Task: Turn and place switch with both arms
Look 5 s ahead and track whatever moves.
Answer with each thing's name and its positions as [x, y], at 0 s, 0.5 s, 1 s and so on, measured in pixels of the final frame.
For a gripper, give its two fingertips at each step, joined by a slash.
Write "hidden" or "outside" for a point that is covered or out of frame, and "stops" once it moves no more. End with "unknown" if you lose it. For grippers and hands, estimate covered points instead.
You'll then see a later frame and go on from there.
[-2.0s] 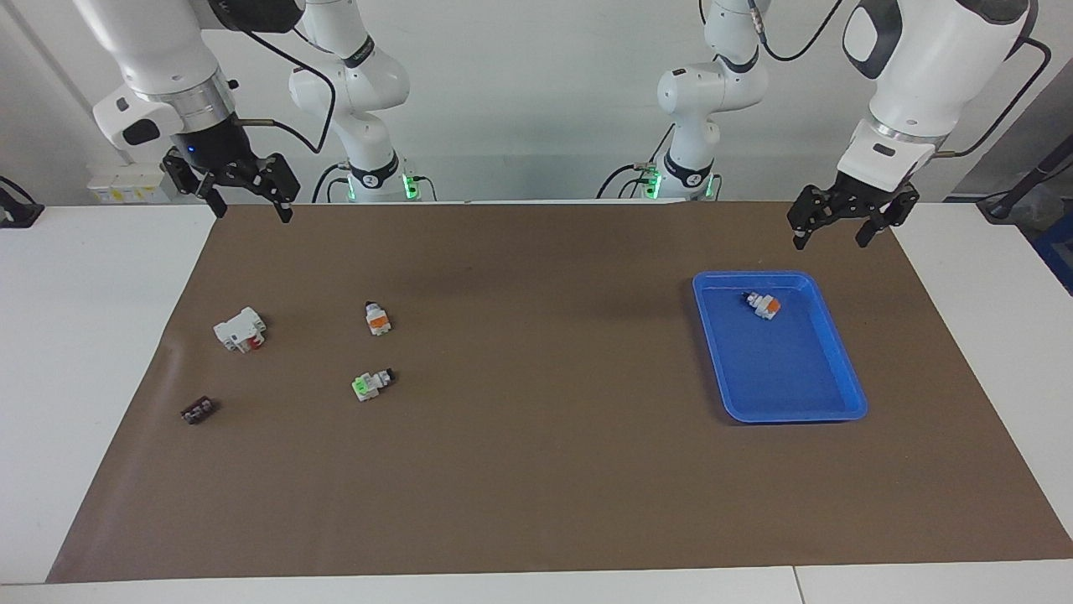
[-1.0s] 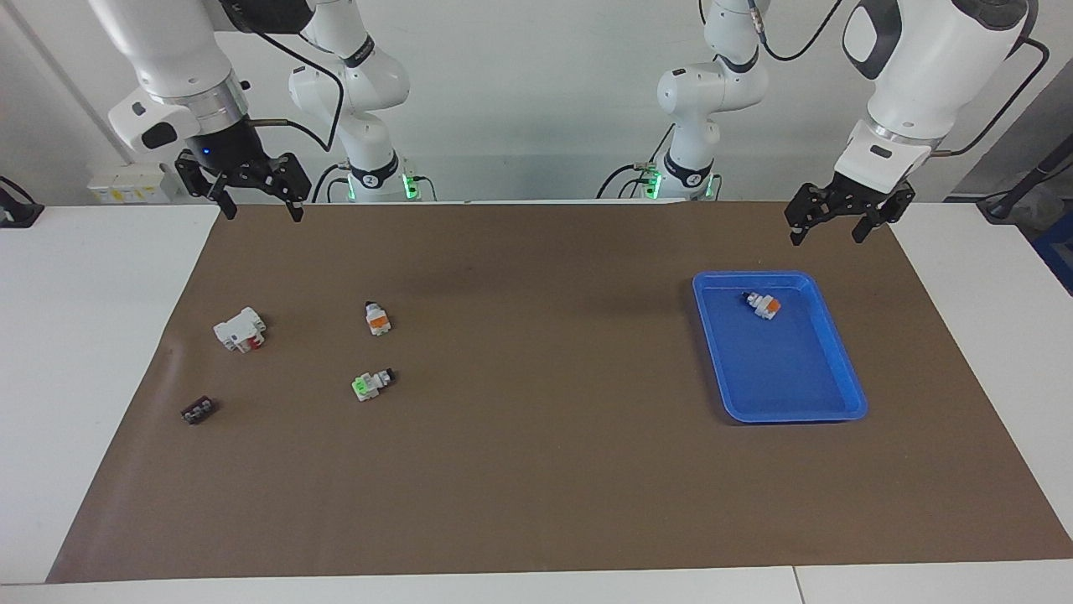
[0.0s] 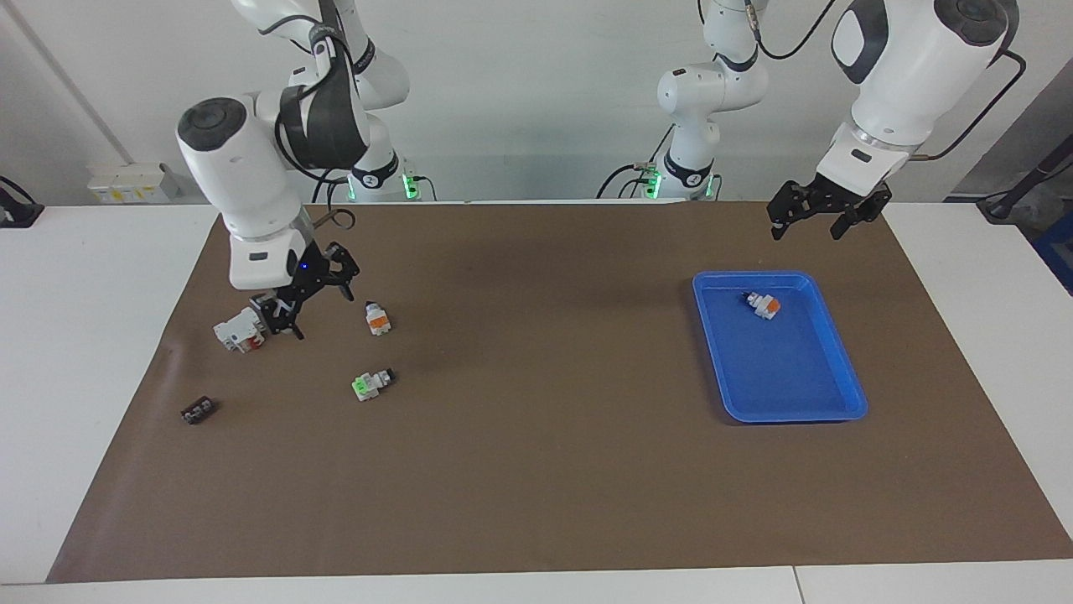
white switch with green block: [372, 384] [372, 384] [372, 384] [372, 384] [374, 380] [406, 363] [483, 319] [579, 263] [610, 241] [625, 225] [629, 221]
robot's left gripper: [779, 236]/[835, 235] [781, 235]/[837, 234] [782, 235]/[838, 234] [782, 235]/[838, 234] [783, 235]/[838, 234] [783, 235]/[838, 234] [783, 235]/[838, 234] [783, 235]/[838, 234] [779, 233]/[835, 232] [725, 218]/[772, 227] [692, 203]/[717, 207]
robot's right gripper: [302, 336]/[348, 301] [345, 372]/[355, 331] [356, 393]/[353, 357] [366, 401]/[357, 366] [366, 397]/[362, 378] [383, 385]/[379, 369] [482, 348]/[479, 332] [574, 282]/[571, 267] [602, 260]/[599, 245] [615, 246]/[613, 231] [617, 244]/[615, 229]

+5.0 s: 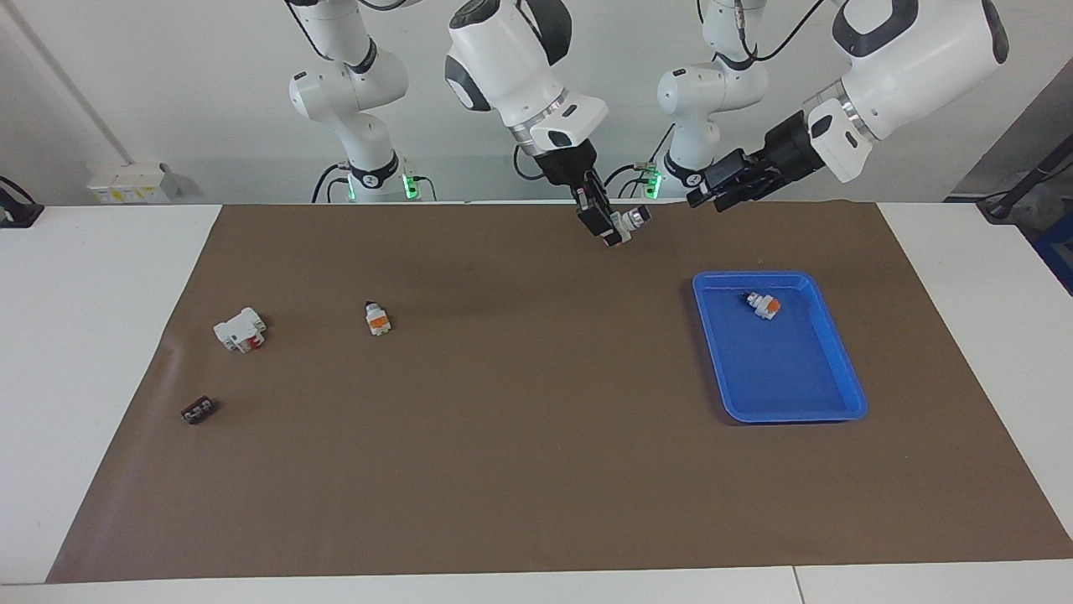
robot's left gripper: [693, 203]/[718, 208] [681, 198]/[691, 196] [658, 207]/[664, 205] [647, 212]/[653, 209] [642, 211]/[647, 210] [640, 216]/[644, 215] [640, 217]/[642, 216] stops

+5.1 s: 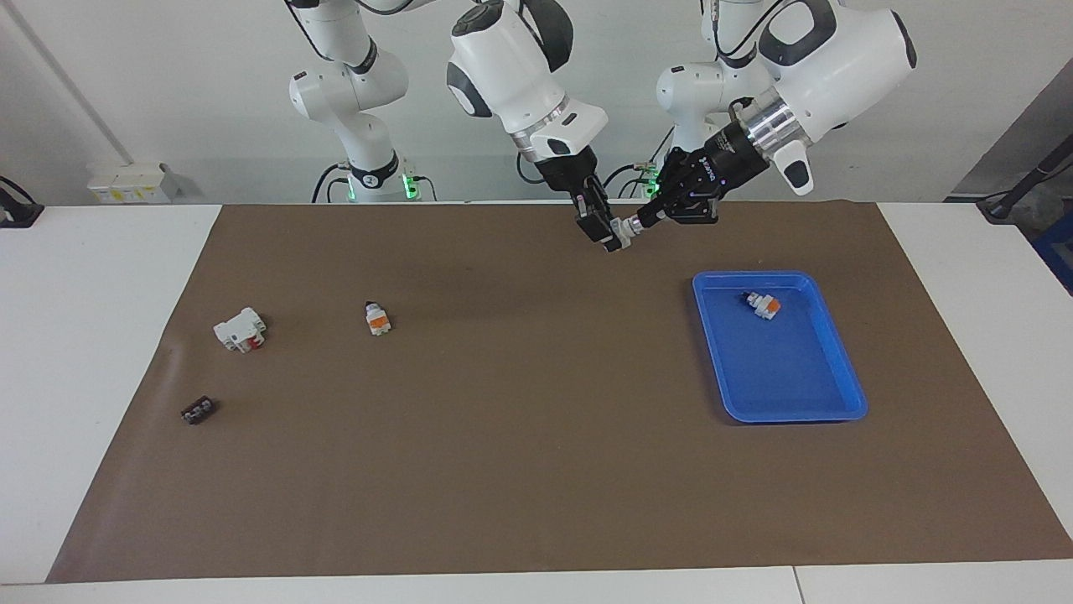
white switch with green block: [629, 228] [630, 229] [632, 230] [635, 240] [648, 256] [676, 265] [711, 272] [727, 278] [732, 288] [730, 294] [724, 295]
robot's left gripper: [645, 224]/[643, 219] [648, 226]/[645, 220] [649, 226]/[645, 220] [657, 236]/[653, 230] [668, 246]/[665, 241] [695, 257]/[694, 253] [726, 265]/[728, 262] [735, 261]/[739, 260] [744, 276]/[749, 276] [736, 289]/[744, 289] [746, 288]/[775, 291]
robot's right gripper: [616, 249]/[615, 235] [619, 251]/[618, 236] [619, 251]/[618, 236] [620, 247]/[618, 224] [608, 252]/[608, 219] [507, 309]/[526, 268] [395, 345]/[440, 307] [319, 319]/[382, 306] [226, 232]/[290, 236] [207, 213]/[269, 217] [214, 212]/[276, 215]

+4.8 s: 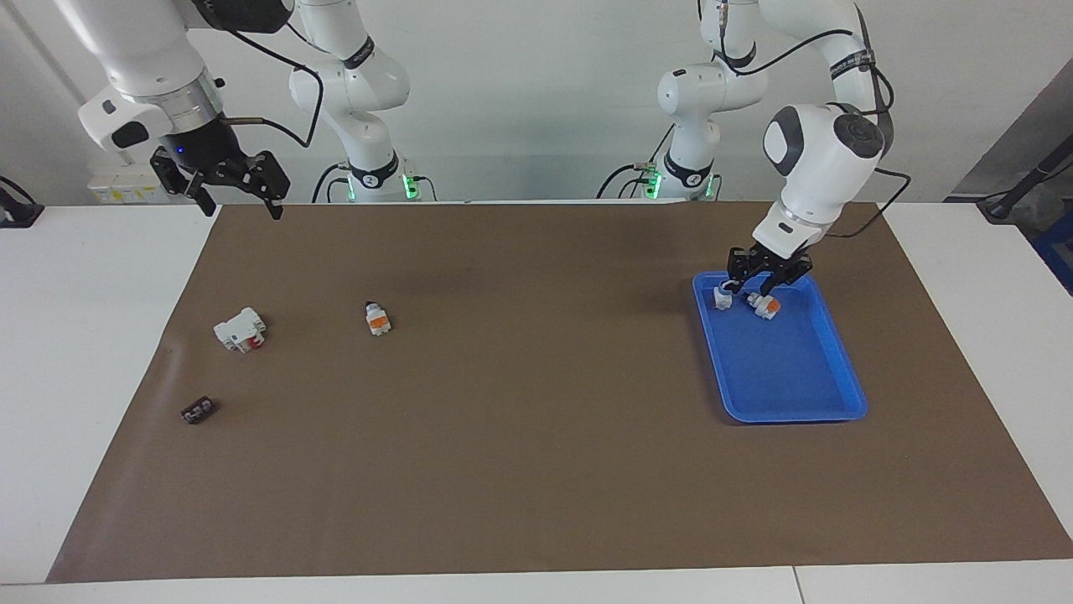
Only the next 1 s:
robot's left gripper: [736, 292]/[763, 294] [768, 245]/[799, 249] [783, 196]/[840, 202]

